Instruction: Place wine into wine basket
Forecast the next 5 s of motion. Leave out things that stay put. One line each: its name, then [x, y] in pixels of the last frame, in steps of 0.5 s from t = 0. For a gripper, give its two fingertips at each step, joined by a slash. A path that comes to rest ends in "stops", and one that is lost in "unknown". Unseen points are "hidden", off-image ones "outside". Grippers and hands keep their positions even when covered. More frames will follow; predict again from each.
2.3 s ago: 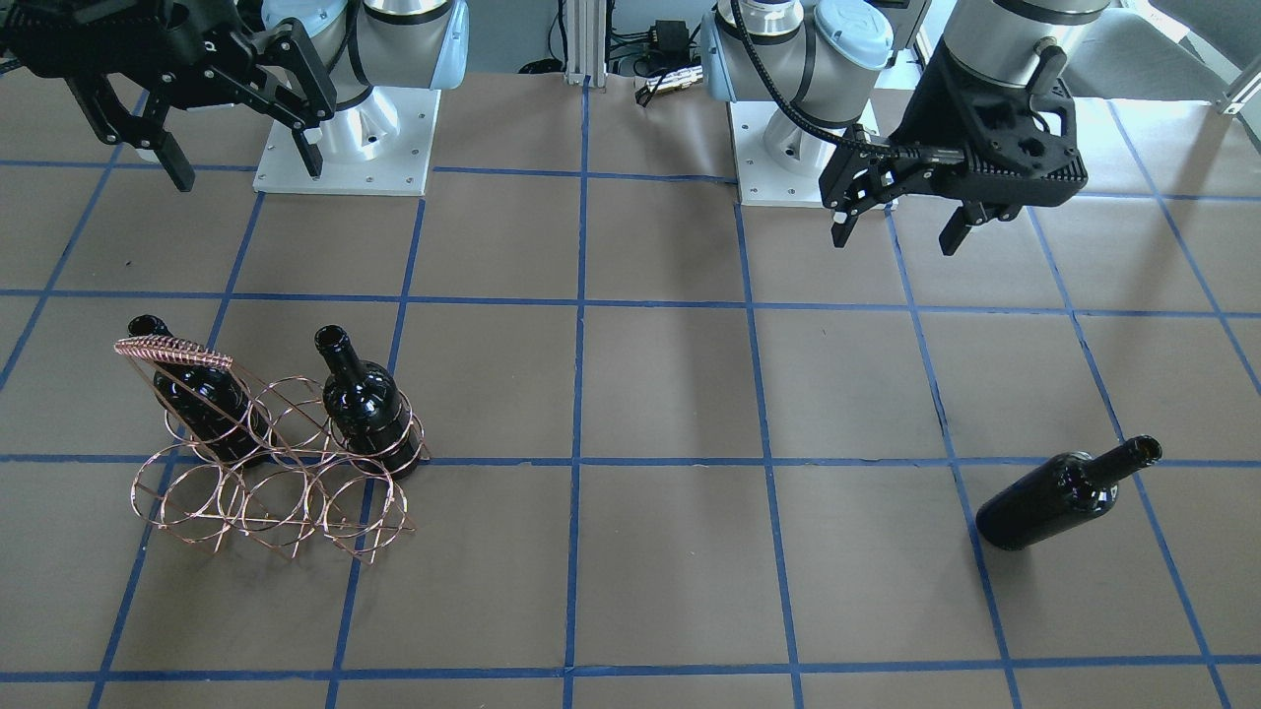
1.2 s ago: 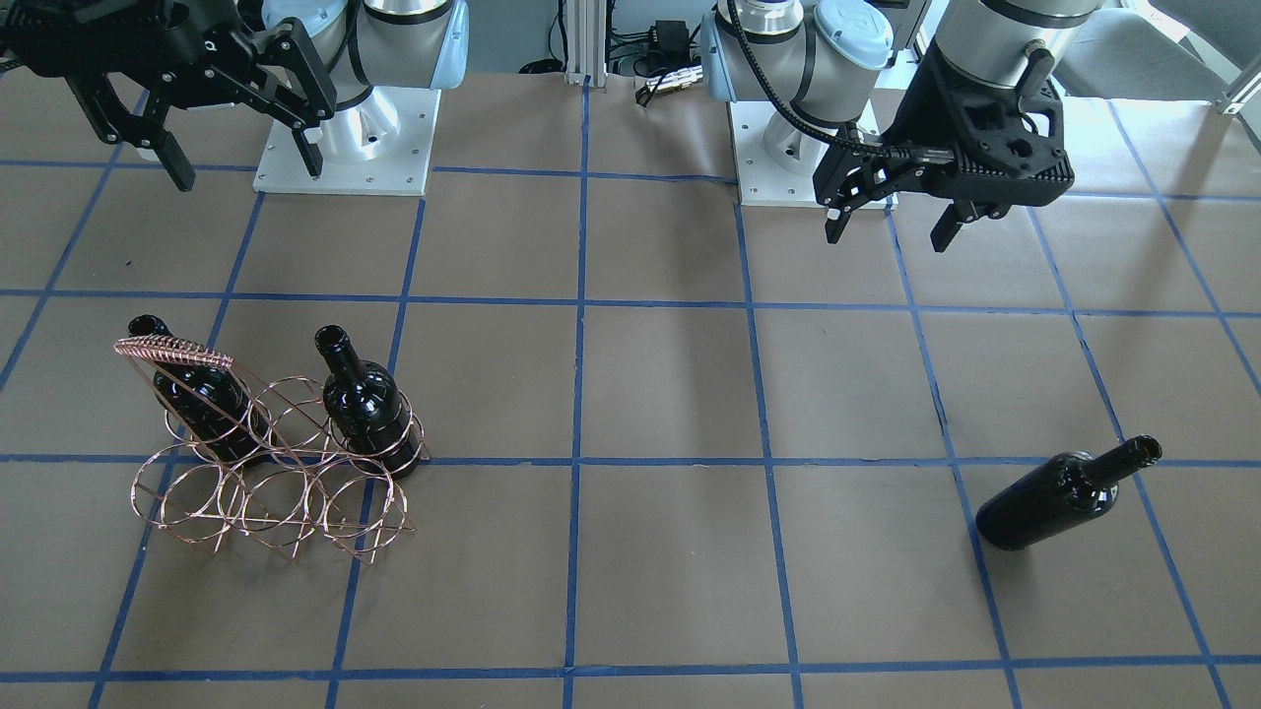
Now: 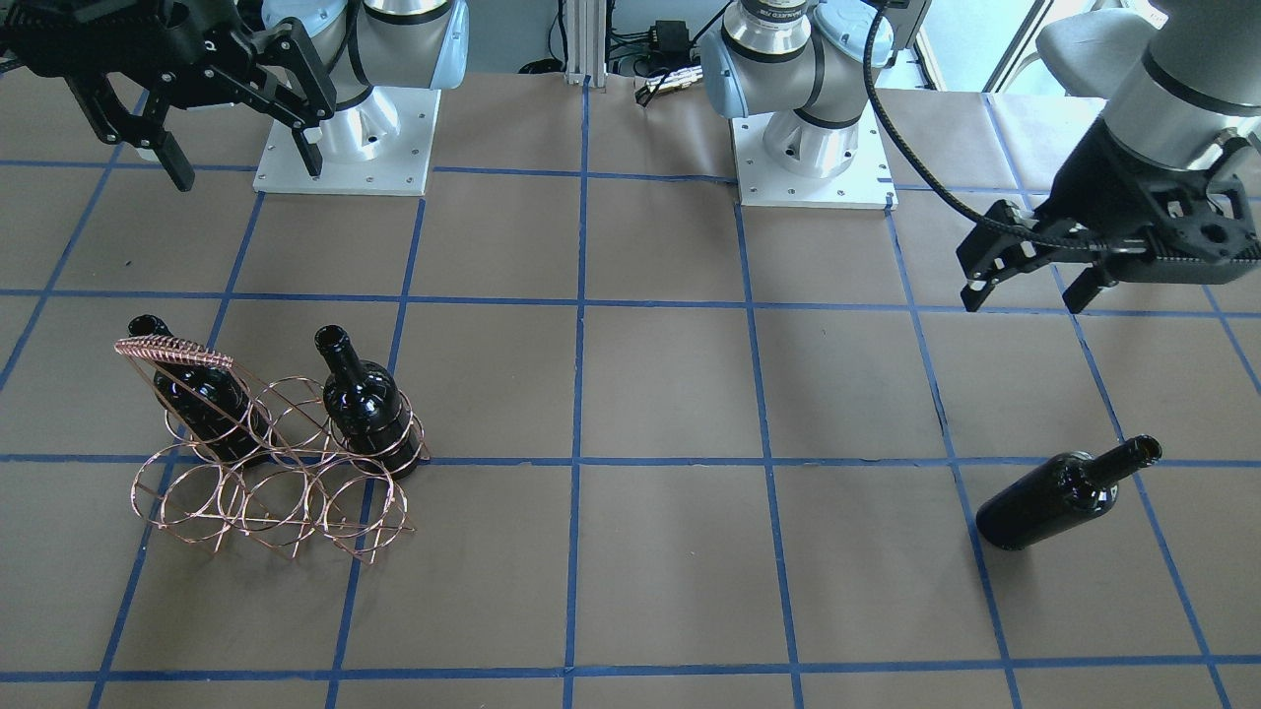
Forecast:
dark wine bottle: [1058, 496] [1058, 496] [1058, 496] [1058, 496] [1058, 496] [1058, 496] [1058, 496] [1057, 495] [1055, 493] [990, 468] [901, 433]
robot's left gripper: [1061, 307]/[967, 306] [1163, 377]/[1067, 371] [1198, 451]/[1102, 443] [1189, 487]/[1099, 478] [1165, 489]/[1088, 481] [1148, 482]/[1086, 475] [1141, 479]/[1091, 474] [1128, 477]/[1092, 473] [1121, 471]/[1092, 468] [1120, 458]/[1090, 455] [1008, 415]/[976, 414]

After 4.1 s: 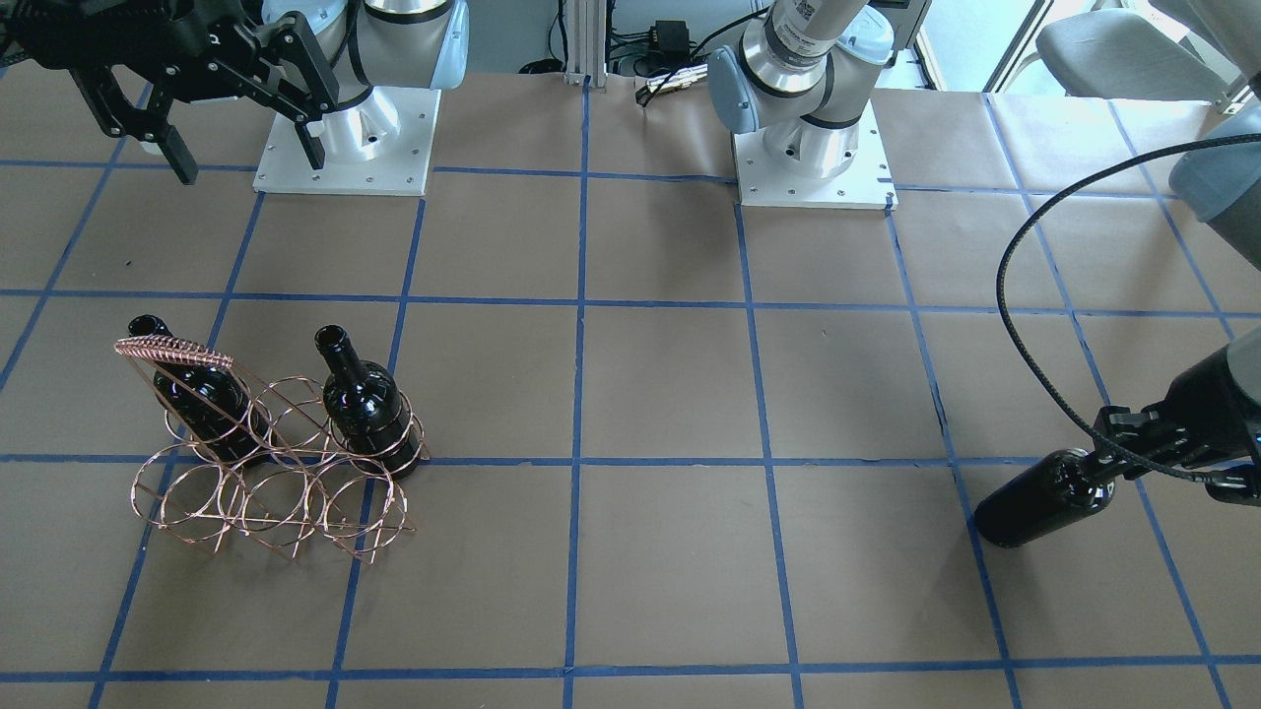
dark wine bottle: [1054, 492] [965, 457] [875, 423] [775, 377] [664, 321] [628, 307] [621, 305] stops
robot's left gripper: [1122, 470]/[1093, 466] [1104, 448]/[1074, 446] [955, 395]/[923, 394] [772, 317]/[740, 314] [670, 271]/[641, 265] [639, 266]/[612, 259] [633, 267]/[607, 261] [633, 268]/[605, 261] [660, 263]/[581, 243] [728, 282]/[635, 267] [882, 323]/[789, 327]
robot's right gripper: [316, 166]/[197, 179] [316, 165]/[196, 178] [316, 164]/[196, 177] [316, 164]/[196, 177] [316, 164]/[196, 177] [316, 164]/[195, 177] [316, 164]/[195, 177] [315, 164]/[195, 177] [320, 163]/[201, 176] [369, 150]/[255, 165] [475, 148]/[370, 156]

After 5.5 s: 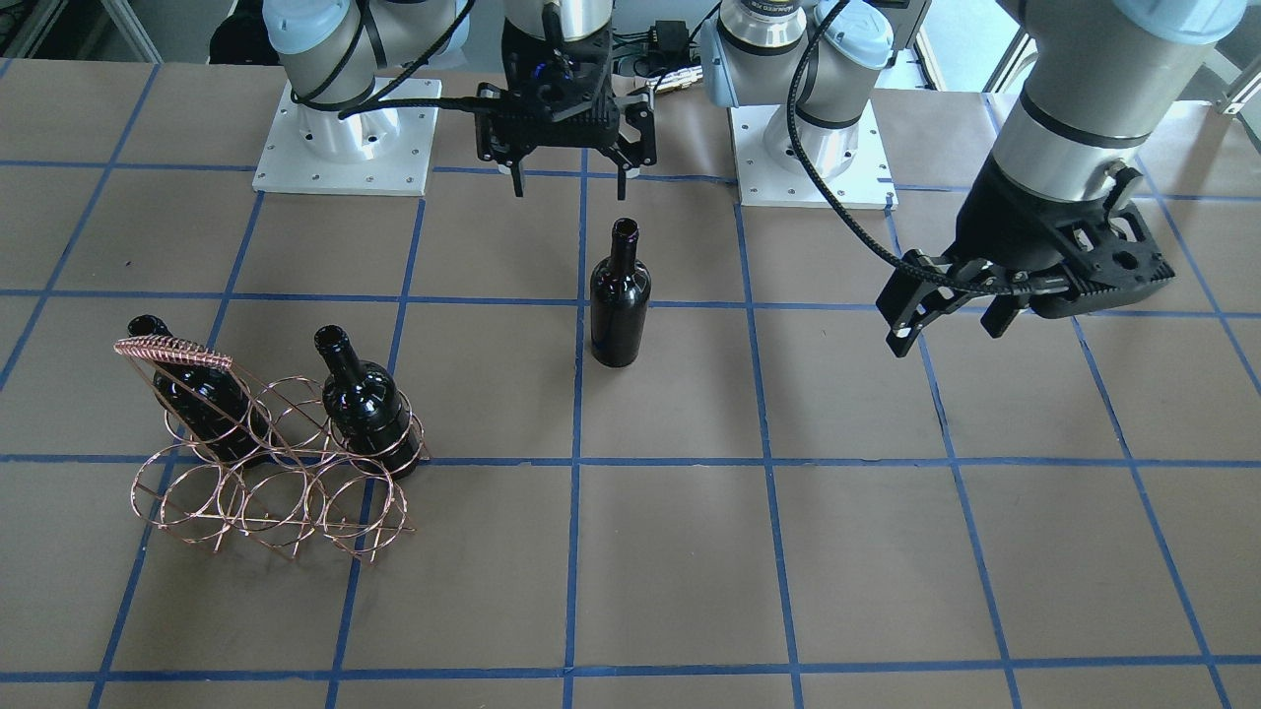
dark wine bottle: [619, 303] [619, 303] [619, 303] [619, 303] [619, 303] [619, 303] [625, 302] [573, 273] [470, 237] [319, 227] [250, 247]
robot's left gripper: [981, 333]/[894, 351] [1032, 333]/[952, 357] [1058, 331]/[978, 361] [1056, 334]/[977, 365] [1052, 336]/[974, 366] [1049, 335]/[970, 365] [1047, 336]/[968, 365] [1016, 334]/[932, 359] [931, 310]/[838, 323] [896, 273]/[802, 281] [876, 275]/[785, 280]
robot's right gripper: [617, 195]/[524, 192] [649, 227]/[563, 221] [657, 238]/[577, 232] [664, 243]/[586, 238] [660, 247]/[591, 243] [646, 253]/[606, 251] [645, 249]/[617, 247] [589, 207]/[559, 204] [443, 153]/[410, 147] [315, 135]/[281, 127] [186, 167]/[151, 157]

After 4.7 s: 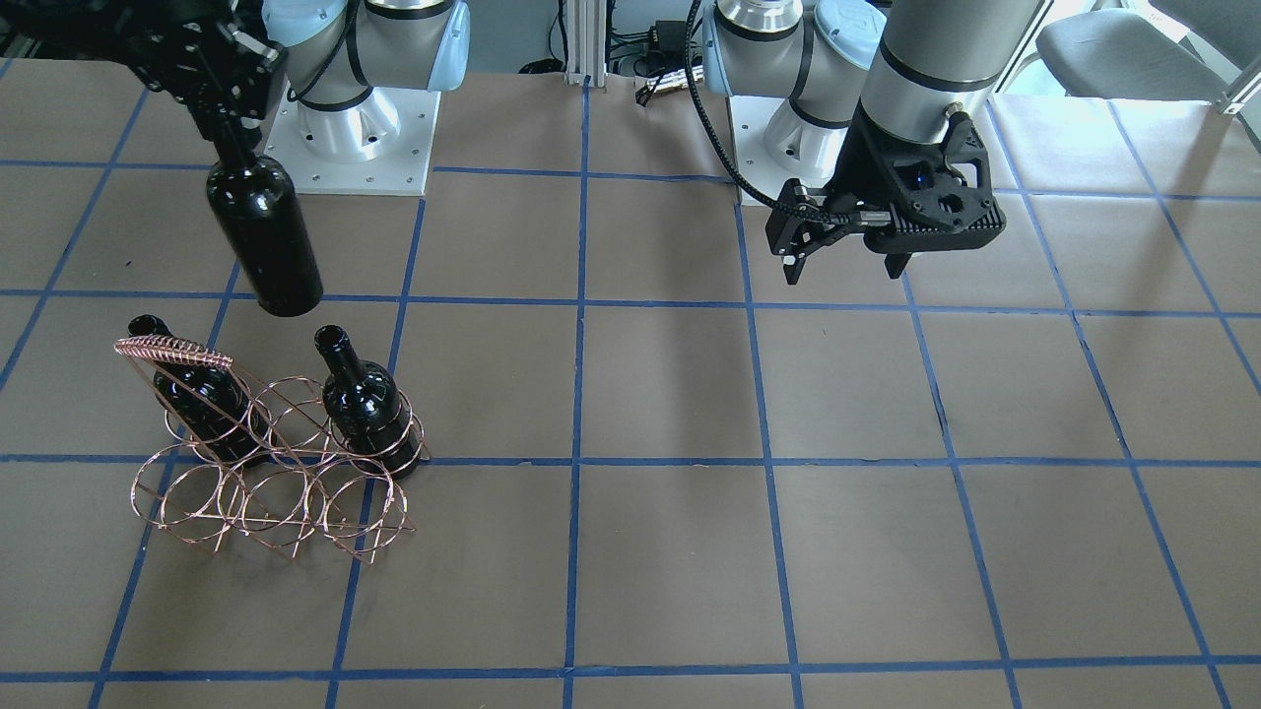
dark wine bottle: [260, 223] [243, 262] [228, 302] [243, 342] [249, 357] [251, 360] [254, 364] [263, 375] [272, 386] [281, 399] [285, 404]
robot's right gripper: [252, 146]/[217, 137] [182, 187]/[148, 177] [196, 229]/[165, 220] [213, 279]/[184, 268] [215, 303]/[184, 291] [220, 301]/[189, 289] [225, 309]/[194, 297] [236, 323]/[206, 311] [249, 334]/[220, 322] [255, 351]/[226, 340] [260, 359]/[232, 348]

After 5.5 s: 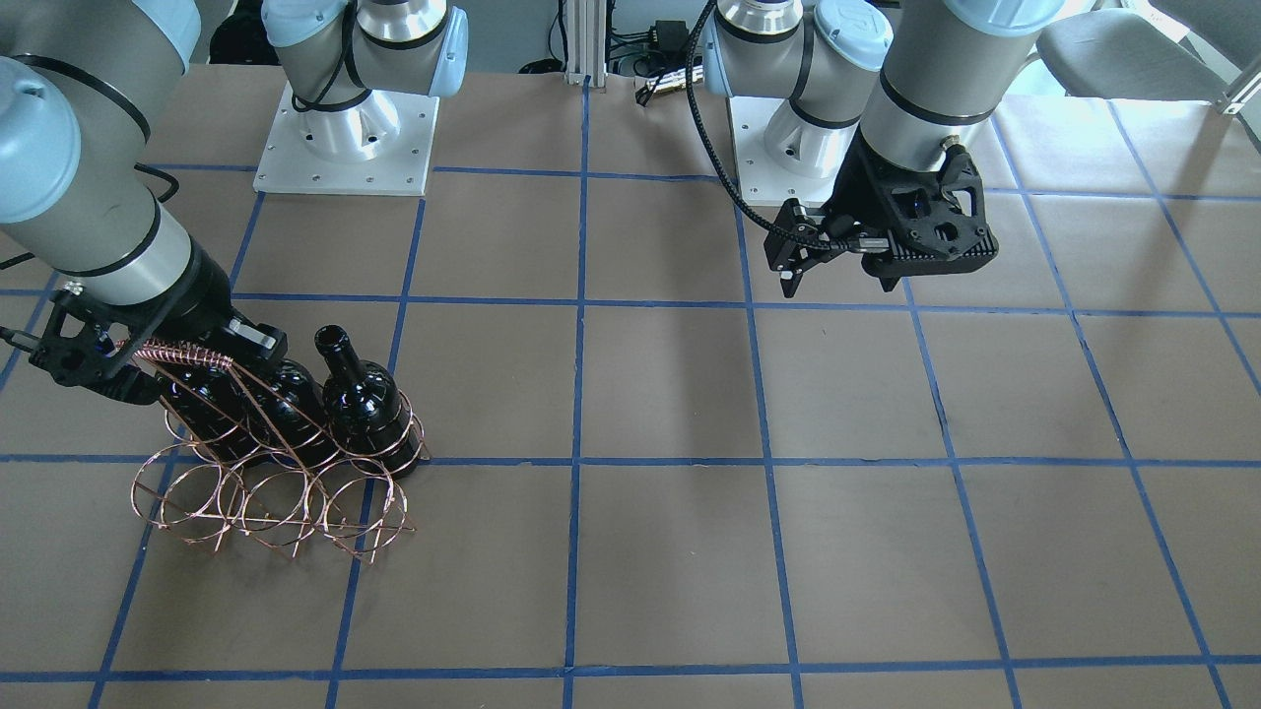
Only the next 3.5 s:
robot's right gripper: [270, 369]/[242, 358] [270, 370]/[243, 359] [267, 372]/[200, 346] [361, 314]/[278, 298] [449, 251]/[354, 251] [378, 226]/[267, 230] [360, 209]/[247, 220] [340, 195]/[226, 199]

